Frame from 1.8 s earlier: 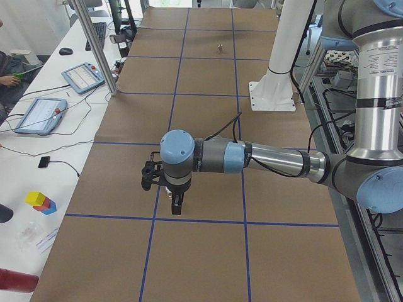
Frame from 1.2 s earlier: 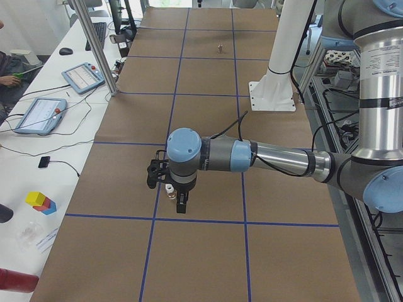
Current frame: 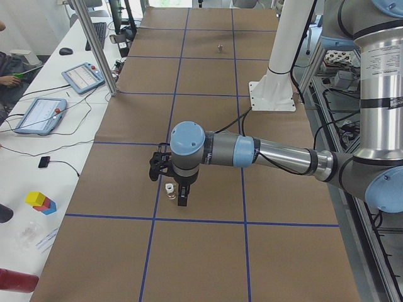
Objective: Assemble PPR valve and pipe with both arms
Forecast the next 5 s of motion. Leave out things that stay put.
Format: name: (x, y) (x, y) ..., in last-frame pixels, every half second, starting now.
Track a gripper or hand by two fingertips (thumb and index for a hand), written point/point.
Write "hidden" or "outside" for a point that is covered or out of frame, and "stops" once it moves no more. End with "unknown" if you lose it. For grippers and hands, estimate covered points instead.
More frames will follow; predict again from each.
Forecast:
white and brass PPR valve: (171, 191) (171, 191) (171, 191) (171, 191) (171, 191) (171, 191) (171, 191) (171, 191) (171, 191) (171, 168) (172, 140)
hand on the right: (1, 30)/(4, 26) (5, 52)/(12, 56) (8, 60)/(15, 65) (11, 67)/(19, 72) (15, 74)/(22, 79) stops
robot's left gripper: (183, 202)/(186, 178) (182, 198)/(186, 175) (181, 192)/(184, 169) (180, 187)/(183, 165) (172, 184)/(177, 164) (163, 190)/(170, 172) (167, 194)/(174, 177) (166, 197)/(173, 181) (167, 196)/(172, 183) (168, 188)/(171, 181) (164, 154)/(166, 147)

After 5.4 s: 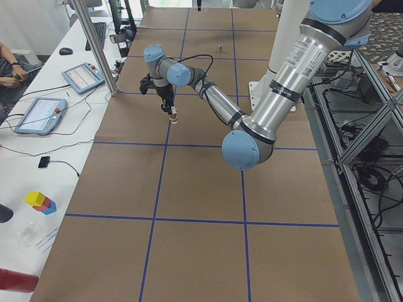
white and brass PPR valve: (173, 116) (177, 106) (180, 96) (183, 89) (185, 90) (187, 90) stops
hand on the right: (15, 75)/(22, 80) (15, 75)/(22, 80) (15, 75)/(22, 80) (15, 75)/(22, 80) (15, 75)/(22, 80) (15, 75)/(22, 80) (15, 75)/(22, 80) (15, 75)/(22, 80) (13, 71)/(19, 75) (7, 61)/(12, 62) (1, 50)/(5, 49)
robot's left gripper: (171, 114)/(173, 109) (181, 87)/(182, 83) (181, 87)/(181, 83) (182, 86)/(182, 82) (185, 85)/(185, 81) (187, 86)/(187, 82) stops

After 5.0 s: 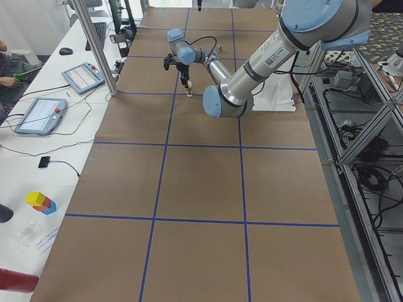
small metal pipe fitting: (220, 48) (220, 48) (220, 48) (220, 48) (220, 48) (220, 48) (220, 48) (220, 48) (220, 47) (207, 49) (195, 51)
hand on the right: (1, 50)/(5, 48) (5, 62)/(10, 63) (9, 73)/(16, 78) (11, 79)/(18, 85) stops
robot's left gripper: (187, 88)/(188, 80) (183, 88)/(185, 78) (182, 99)/(185, 86) (180, 105)/(183, 92) (180, 106)/(183, 93) (180, 106)/(183, 94) (180, 107)/(183, 94) (180, 107)/(183, 94) (181, 106)/(183, 94) (179, 109)/(183, 97) (175, 122)/(181, 109)
robot's right gripper: (199, 10)/(199, 5) (197, 13)/(199, 9) (204, 31)/(205, 27) (213, 44)/(214, 38) (219, 45)/(219, 39) (219, 47)/(219, 41) (219, 49)/(218, 43) (219, 48)/(219, 45) (219, 46)/(219, 44) (208, 45)/(209, 43) (193, 50)/(194, 48)

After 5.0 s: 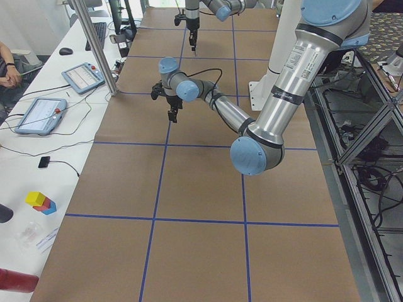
small metal pipe fitting: (195, 51) (184, 64) (184, 69) (185, 75) (186, 78) (186, 81) stops
robot's left gripper: (175, 123)/(181, 110) (171, 131)/(178, 118) stops
robot's right gripper: (193, 50)/(193, 48) (182, 63)/(183, 61) (181, 71)/(182, 68) (182, 74)/(183, 71) (184, 77)/(184, 74) (184, 78)/(185, 75) (185, 79)/(186, 76) stops

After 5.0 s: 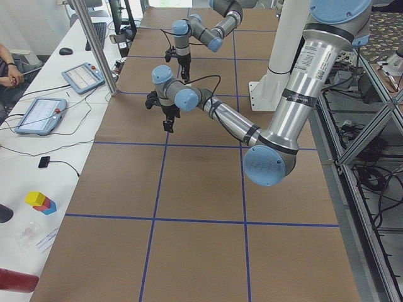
robot's left gripper: (172, 132)/(178, 119) (172, 132)/(178, 118) (172, 130)/(179, 116) (176, 139)/(184, 124) (177, 158)/(186, 142) (178, 171)/(188, 154) (178, 177)/(188, 160) (178, 174)/(188, 157) (177, 174)/(187, 157) (178, 173)/(188, 156) (178, 170)/(188, 153)
robot's right gripper: (185, 82)/(187, 77) (183, 81)/(185, 72) (187, 62)/(190, 55) (189, 37)/(190, 31) (196, 14)/(196, 8) (200, 6)/(200, 1) (202, 4)/outside stops

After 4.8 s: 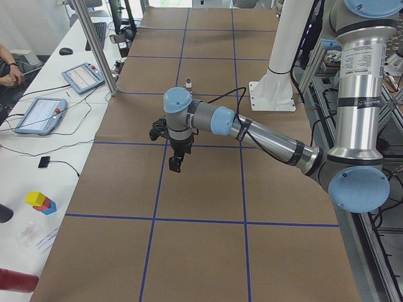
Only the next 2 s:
robot's left gripper: (178, 171)/(188, 154) (178, 170)/(188, 153) (178, 170)/(188, 153) (179, 179)/(187, 160) (179, 190)/(185, 170)

